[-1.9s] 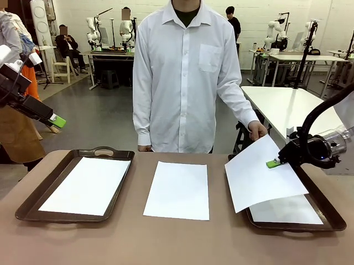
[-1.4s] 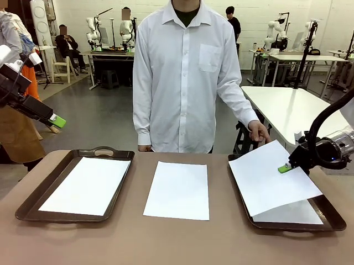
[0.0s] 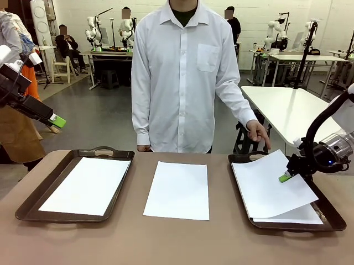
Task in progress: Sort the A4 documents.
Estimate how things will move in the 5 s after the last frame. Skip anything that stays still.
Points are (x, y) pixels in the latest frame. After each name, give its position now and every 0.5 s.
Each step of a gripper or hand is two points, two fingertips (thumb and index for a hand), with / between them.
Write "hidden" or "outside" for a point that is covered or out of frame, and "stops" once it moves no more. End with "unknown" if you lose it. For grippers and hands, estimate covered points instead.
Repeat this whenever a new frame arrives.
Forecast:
white A4 sheet: (272, 185) (275, 187) (283, 190) (289, 192) (286, 192) stops
hand on the right: (254, 139)/(270, 149) (254, 139)/(270, 149) (255, 139)/(271, 149) (256, 139)/(272, 150) (256, 140)/(272, 150) (257, 140)/(272, 151) (243, 140)/(250, 145) (220, 144)/(218, 144) (214, 152)/(217, 156) stops
robot's right gripper: (281, 181)/(281, 181) (287, 183)/(282, 177) (300, 188)/(287, 173) (308, 186)/(291, 171) (306, 183)/(286, 171) (319, 181)/(294, 170) (315, 175)/(289, 166) (317, 176)/(291, 166) (317, 176)/(291, 166) (319, 171)/(293, 163) (305, 115)/(281, 119)

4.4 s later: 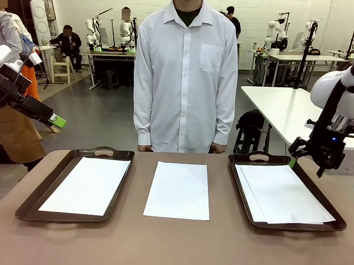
white A4 sheet: (179, 190) (179, 190) (179, 190) (179, 190) (179, 190) (179, 190) (179, 190) (179, 182) (179, 172) (181, 168) (186, 145)
hand on the left: (149, 152)/(145, 156) (150, 151)/(146, 155) (150, 151)/(147, 155) (150, 151)/(147, 155) (150, 151)/(147, 155) (152, 149)/(150, 154) (154, 146)/(154, 152) (159, 145)/(160, 148) (164, 145)/(167, 144) (169, 142)/(165, 145) (168, 128)/(165, 129)
hand on the right: (213, 152)/(216, 156) (214, 152)/(217, 156) (214, 152)/(217, 156) (215, 152)/(217, 156) (215, 152)/(217, 156) (214, 150)/(217, 156) (213, 145)/(216, 155) (210, 144)/(211, 156) (205, 143)/(204, 156) (205, 145)/(207, 150) (207, 128)/(211, 130)
robot's right gripper: (317, 175)/(292, 166) (309, 123)/(284, 126) (300, 110)/(281, 114) (299, 112)/(290, 119) (295, 118)/(289, 123) (297, 120)/(290, 125) stops

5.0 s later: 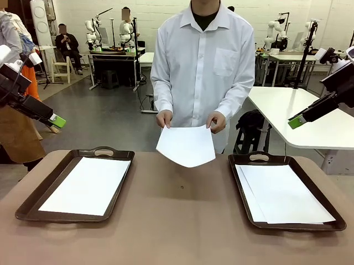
white A4 sheet: (186, 145) (189, 146) (192, 141) (185, 128) (194, 133) (198, 133) (194, 133) (190, 130) stops
hand on the left: (168, 128)/(165, 129) (168, 127)/(164, 128) (166, 124)/(165, 126) (166, 120)/(163, 123) (127, 132)/(112, 139) (127, 134)/(111, 141) (124, 135)/(106, 143) (122, 135)/(106, 144) (124, 136)/(107, 145) stops
hand on the right: (207, 128)/(211, 130) (208, 128)/(211, 130) (204, 128)/(209, 130) (210, 125)/(213, 130) (215, 126)/(220, 129) (215, 127)/(221, 130) (210, 126)/(217, 128) (206, 124)/(213, 126) stops
robot's left gripper: (63, 124)/(54, 124) (63, 124)/(54, 124) (63, 124)/(54, 124) (63, 124)/(54, 124) (63, 124)/(54, 124) (63, 124)/(54, 124) (63, 124)/(54, 124) (77, 122)/(69, 127) (116, 125)/(109, 135) (133, 115)/(130, 131) (151, 119)/(148, 136)

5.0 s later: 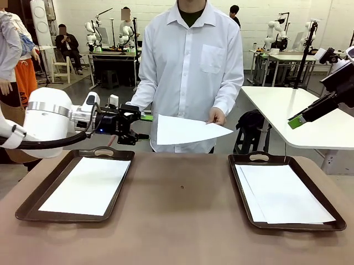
white A4 sheet: (188, 130) (188, 131) (187, 131) (188, 131) (189, 130) (190, 135) (174, 141) (176, 141) (177, 142) (155, 156) (119, 164)
hand on the right: (207, 123)/(213, 126) (207, 124)/(213, 126) (207, 124)/(213, 127) (207, 124)/(213, 127) (207, 124)/(213, 126) (207, 122)/(213, 126) (206, 140)/(208, 145) (209, 147)/(212, 150) (212, 153)/(215, 156) stops
robot's left gripper: (151, 119)/(148, 136) (165, 119)/(163, 137) (170, 118)/(169, 136) (173, 124)/(173, 130) (173, 126)/(173, 127) (173, 125)/(173, 126) (172, 126)/(172, 127) (172, 127)/(172, 127) (173, 127)/(173, 127) (156, 138)/(156, 138) (119, 143)/(119, 143)

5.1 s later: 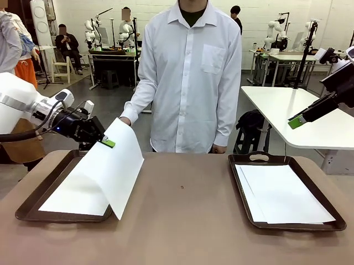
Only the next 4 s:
white A4 sheet: (112, 166) (111, 172) (109, 179) (96, 183) (92, 183) (92, 183) (90, 185) (87, 186) (87, 186)
robot's left gripper: (115, 146)/(115, 146) (103, 154)/(103, 154) (99, 165)/(98, 165) (82, 168)/(82, 168) (83, 170)/(83, 171) (81, 173)/(75, 176) (82, 168)/(63, 176) (78, 164)/(56, 172) (79, 164)/(59, 173)

